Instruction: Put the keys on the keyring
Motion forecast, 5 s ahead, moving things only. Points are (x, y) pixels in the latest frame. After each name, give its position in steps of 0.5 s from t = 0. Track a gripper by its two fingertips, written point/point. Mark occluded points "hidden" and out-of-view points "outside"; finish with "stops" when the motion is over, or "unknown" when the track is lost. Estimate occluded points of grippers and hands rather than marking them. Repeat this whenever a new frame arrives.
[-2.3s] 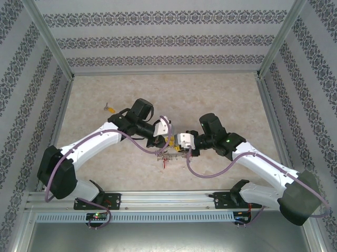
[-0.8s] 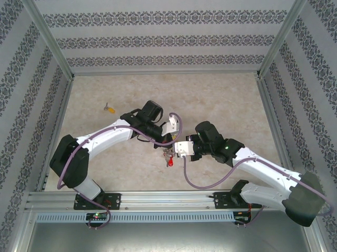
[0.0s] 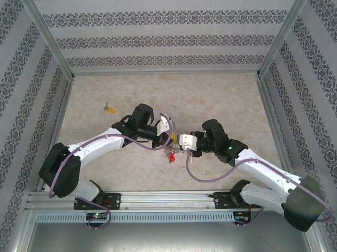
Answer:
large metal keyring with tagged keys: (175, 144) (175, 144) (176, 145) (179, 148) (177, 149) (177, 149) (177, 148) (177, 148) (177, 148) (179, 140) (177, 135)
robot's left gripper: (177, 140)/(177, 140) (175, 139)/(175, 142) (171, 134)/(166, 155) (179, 140)/(174, 150) (176, 140)/(174, 144) (175, 140)/(175, 141) (175, 141)/(175, 141) (177, 141)/(176, 143) (177, 141)/(177, 141) (178, 129)/(178, 129) (172, 119)/(172, 119)
robot's right gripper: (180, 144)/(180, 142) (179, 143)/(179, 141) (177, 143)/(178, 141) (177, 143)/(177, 141) (177, 144)/(177, 142) (177, 143)/(177, 142) (177, 143)/(177, 142) (178, 144)/(178, 143) (178, 144)/(178, 143) (182, 139)/(183, 130) (191, 129)/(196, 119)

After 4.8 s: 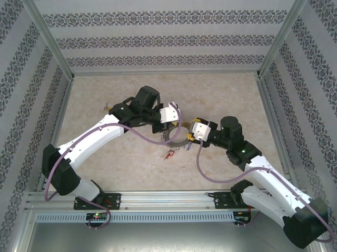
large metal keyring with tagged keys: (177, 135) (176, 134) (175, 140) (174, 142) (172, 143) (174, 142) stops
robot's left gripper: (176, 123)/(176, 123) (170, 122)/(170, 122) (171, 128)/(171, 128) (170, 129)/(170, 129) (172, 131)/(172, 131) (172, 131)/(172, 133) (172, 130)/(173, 136) (174, 130)/(174, 136) (174, 133)/(174, 133) stops
robot's right gripper: (188, 133)/(192, 123) (185, 130)/(188, 122) (172, 128)/(173, 121) (172, 131)/(172, 126) (173, 134)/(173, 130) (173, 132)/(173, 131) (177, 133)/(177, 132) (177, 133)/(177, 132) (176, 133)/(176, 133) (176, 133)/(176, 133) (175, 134)/(176, 130)

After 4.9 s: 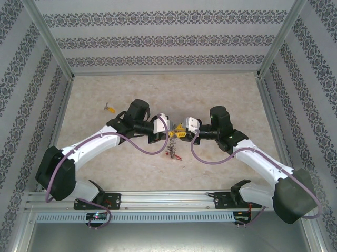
key with yellow tag: (110, 109) (110, 109) (110, 109) (110, 109) (110, 109) (110, 109) (110, 109) hidden (110, 109) (111, 110) (122, 123)
robot's left gripper: (173, 134)/(173, 134) (174, 132)/(174, 132) (175, 131)/(175, 131) (176, 131)/(176, 131) (176, 131)/(176, 131) (176, 132)/(176, 132) (163, 110)/(169, 129) (107, 110)/(125, 106) (105, 112)/(114, 106) (105, 107)/(111, 103) (120, 126)/(125, 123)

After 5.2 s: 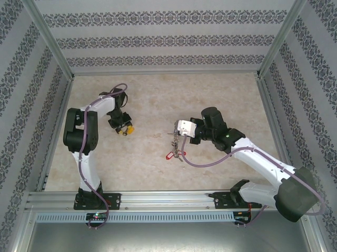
key with yellow tag: (128, 131) (128, 131) (128, 134) (128, 137) (127, 140) (130, 141) (133, 145) (134, 145) stops
robot's left gripper: (123, 132)/(128, 129) (125, 124)/(132, 122) (126, 130)/(135, 130) (127, 138)/(134, 138) (124, 140)/(132, 140) (127, 141)/(134, 141) (130, 145)/(135, 145) (133, 145)/(134, 145) (135, 139)/(138, 138) (139, 144)/(144, 146) (133, 144)/(136, 148)

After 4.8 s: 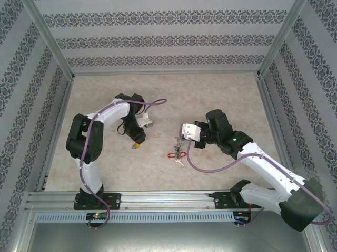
key with yellow tag: (136, 145) hidden (143, 144) (144, 144) (148, 137) (159, 133) (168, 132) (171, 132) (173, 131) stops
robot's left gripper: (136, 140)/(140, 144) (134, 145)/(137, 149) (136, 146)/(138, 149) (138, 145)/(138, 145) (145, 139)/(145, 139) (162, 127)/(162, 127) (170, 132)/(170, 132) (172, 132)/(172, 132) (175, 129)/(175, 129) stops

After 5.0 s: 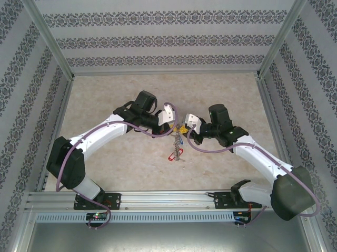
robot's left gripper: (176, 131)/(176, 131) (176, 132)/(176, 132) (177, 133)/(177, 133) (178, 132)/(178, 132) (181, 129)/(182, 133) (176, 130)/(178, 136) (178, 123)/(181, 130) (184, 126)/(184, 126) (180, 130)/(180, 130) (176, 134)/(176, 134) (175, 130)/(175, 130)
robot's right gripper: (180, 131)/(181, 130) (182, 129)/(182, 129) (183, 128)/(183, 128) (184, 127)/(184, 127) (185, 124)/(185, 124) (185, 125)/(185, 125) (185, 126)/(185, 125) (185, 125)/(185, 125) (185, 132)/(186, 127) (181, 139)/(181, 132) (177, 132)/(178, 128)

